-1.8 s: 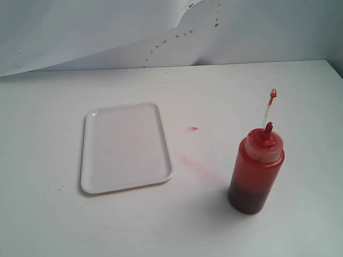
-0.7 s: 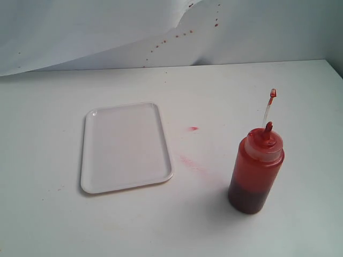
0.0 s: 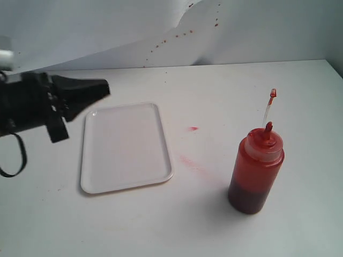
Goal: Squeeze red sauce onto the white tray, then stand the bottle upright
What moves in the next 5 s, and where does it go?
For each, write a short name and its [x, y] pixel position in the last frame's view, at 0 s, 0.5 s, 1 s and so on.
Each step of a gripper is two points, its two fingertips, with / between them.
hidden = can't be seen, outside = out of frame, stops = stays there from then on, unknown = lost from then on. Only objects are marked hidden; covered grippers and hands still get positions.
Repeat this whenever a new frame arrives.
robot's left gripper: [110, 86]/[110, 86] [175, 122]/[175, 122] [74, 68]/[74, 68] [57, 72]/[57, 72] [53, 63]/[53, 63] [54, 70]/[54, 70] [50, 71]/[50, 71] stops
robot's right gripper: outside outside outside outside outside [278, 184]/[280, 182] [248, 216]/[280, 191] [262, 196]/[301, 183] [241, 220]/[277, 178] [242, 216]/[278, 177] [229, 238]/[252, 177]

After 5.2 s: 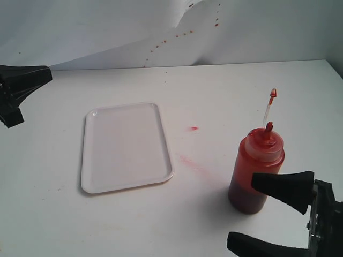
red sauce squeeze bottle: [256, 170] [256, 170] [256, 170] [254, 165] [254, 163] [219, 124] [184, 85] [164, 64] [132, 80] [85, 98] [59, 109]
robot's left gripper: [50, 71]/[50, 71] [50, 71]/[50, 71] [50, 71]/[50, 71] [50, 71]/[50, 71] [53, 77]/[53, 77] [66, 91]/[66, 91] [70, 104]/[79, 117] [66, 99]/[84, 123] [74, 120]/[84, 153] [74, 116]/[85, 148] [94, 132]/[101, 159]
robot's right gripper: [229, 238]/[251, 180] [265, 206]/[311, 188] [266, 184]/[312, 163] [233, 170]/[269, 150] [228, 158]/[249, 140] [217, 138]/[236, 121] [150, 54]/[168, 35] [139, 52]/[163, 40] [79, 70]/[105, 59] [23, 101]/[50, 82] [19, 103]/[45, 83]

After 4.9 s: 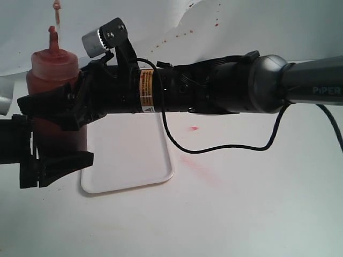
red sauce squeeze bottle: [57, 110] [66, 107] [70, 111] [64, 86] [59, 61] [62, 58] [64, 68] [66, 67] [82, 66] [89, 66] [90, 67]
robot's left gripper: [85, 123]/[94, 156] [96, 130]/[105, 155] [81, 126]/[95, 151] [44, 79]/[65, 111] [33, 35]/[50, 75] [47, 13]/[37, 52] [54, 16]/[27, 44] [64, 19]/[33, 42] [89, 17]/[58, 38] [93, 24]/[62, 44] [94, 25]/[63, 44]
robot's right gripper: [19, 101]/[46, 82] [23, 105]/[49, 83] [47, 147]/[73, 101] [101, 118]/[125, 79] [149, 103]/[167, 80] [161, 98]/[175, 78] [155, 94]/[167, 74] [88, 100]/[116, 65] [91, 97]/[121, 64] [84, 94]/[117, 62] [77, 91]/[99, 70]

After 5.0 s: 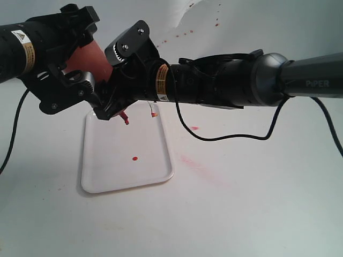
red sauce squeeze bottle: [90, 67] [90, 67] [89, 66] [89, 66] [89, 66] [89, 66] [89, 66] [88, 65] [77, 63] [61, 55] [36, 24]
robot's left gripper: [94, 25]/[63, 44] [94, 25]/[63, 44] [92, 24]/[61, 43] [91, 23]/[60, 43] [90, 23]/[59, 43] [90, 23]/[59, 43] [90, 23]/[59, 43] [90, 23]/[59, 43] [68, 19]/[37, 42] [46, 14]/[24, 47] outside
robot's right gripper: [77, 91]/[99, 70] [76, 91]/[98, 70] [71, 109]/[99, 72] [75, 114]/[102, 74] [78, 94]/[99, 71] [78, 94]/[99, 71] [72, 100]/[103, 65] [78, 91]/[99, 69] [74, 93]/[107, 58] [131, 82]/[163, 46] [177, 64]/[201, 53]

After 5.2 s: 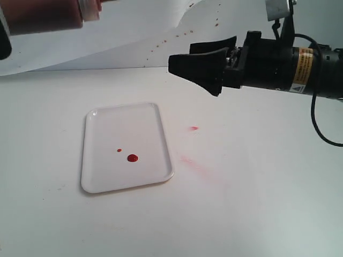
red sauce squeeze bottle: [27, 12] [25, 6] [71, 29] [112, 50] [148, 70] [148, 69] [148, 69] [150, 72] [162, 79] [220, 102] [227, 154]
robot's left gripper: outside outside/[61, 14] [69, 39]/[107, 67] [130, 71]/[159, 92] [155, 93]/[178, 117] [156, 92]/[179, 117] [157, 92]/[179, 116] [153, 90]/[185, 116] [153, 90]/[186, 118] [159, 99]/[190, 134] [159, 99]/[190, 134]
robot's right gripper: [168, 63]/[187, 50] [138, 59]/[158, 39] [140, 42]/[163, 26] [135, 69]/[154, 41] [105, 65]/[124, 39] [106, 62]/[123, 38] [106, 61]/[123, 38] [106, 71]/[123, 47] [126, 77]/[145, 56] [187, 98]/[201, 78] [202, 166]/[214, 139]

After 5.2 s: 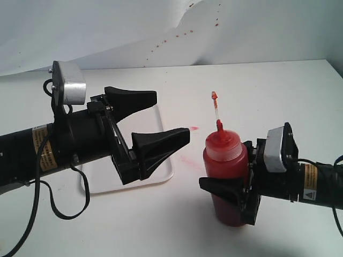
robot's left gripper: [159, 99]/[190, 134] [159, 98]/[190, 134] [159, 98]/[190, 134] [159, 98]/[190, 134] [159, 98]/[190, 133] [155, 83]/[187, 113] [49, 13]/[49, 13] outside outside outside outside
robot's right gripper: [200, 183]/[211, 156] [198, 184]/[207, 155] [196, 194]/[210, 151] [195, 197]/[209, 151] [198, 152]/[218, 104] [236, 44]/[275, 13] outside outside stops

